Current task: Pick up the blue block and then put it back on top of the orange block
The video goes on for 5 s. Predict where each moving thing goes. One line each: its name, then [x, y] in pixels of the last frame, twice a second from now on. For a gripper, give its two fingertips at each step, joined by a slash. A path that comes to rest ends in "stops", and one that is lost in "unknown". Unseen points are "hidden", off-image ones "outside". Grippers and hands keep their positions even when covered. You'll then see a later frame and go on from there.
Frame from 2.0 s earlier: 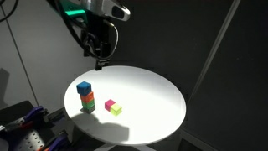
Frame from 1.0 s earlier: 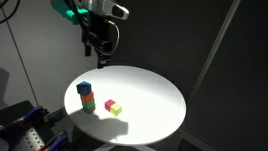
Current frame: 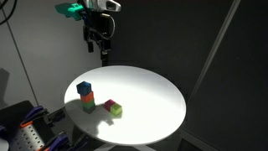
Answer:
gripper: [102, 60]/[91, 53] [98, 61]/[88, 56] [92, 67]/[83, 62] [90, 71]/[81, 66] [88, 74]/[79, 69] [87, 75]/[78, 70] [87, 75]/[78, 70] [89, 75]/[79, 70] [88, 77]/[78, 72] [86, 81]/[76, 76] [86, 83]/[76, 77]

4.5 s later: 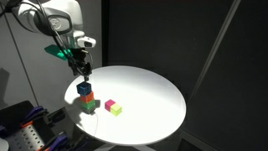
gripper: [86, 81]/[76, 76] [86, 83]/[76, 77] [87, 84]/[77, 79] [87, 86]/[77, 81] [87, 87]/[77, 82] [88, 88]/[78, 82] [89, 89]/[79, 83] [89, 90]/[79, 85] [89, 91]/[79, 85] [87, 91]/[81, 87] [87, 90]/[81, 87]

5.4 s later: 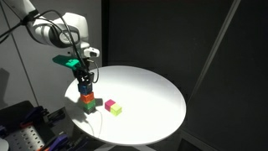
blue block: [85, 88] [85, 86] [85, 83] [86, 79] [87, 77] [89, 76] [89, 77] [89, 80] [88, 82] [86, 84] [86, 84]
gripper: [88, 89]/[81, 86] [88, 87]/[81, 84] [87, 84]/[80, 82] [89, 80]/[82, 78] [90, 77]/[84, 75] [91, 76]/[85, 74] [92, 77]/[86, 75] [92, 80]/[86, 78] [90, 83]/[84, 80] stops

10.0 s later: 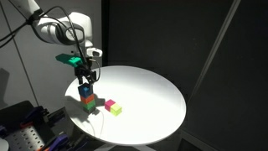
gripper: [91, 89]/[82, 85] [91, 89]/[81, 84] [91, 87]/[81, 83] [89, 86]/[78, 82] [87, 82]/[76, 78] [85, 78]/[74, 75] [84, 75]/[71, 73] [83, 71]/[71, 68] [78, 65]/[67, 61] [77, 61]/[66, 56] [77, 59]/[67, 54]

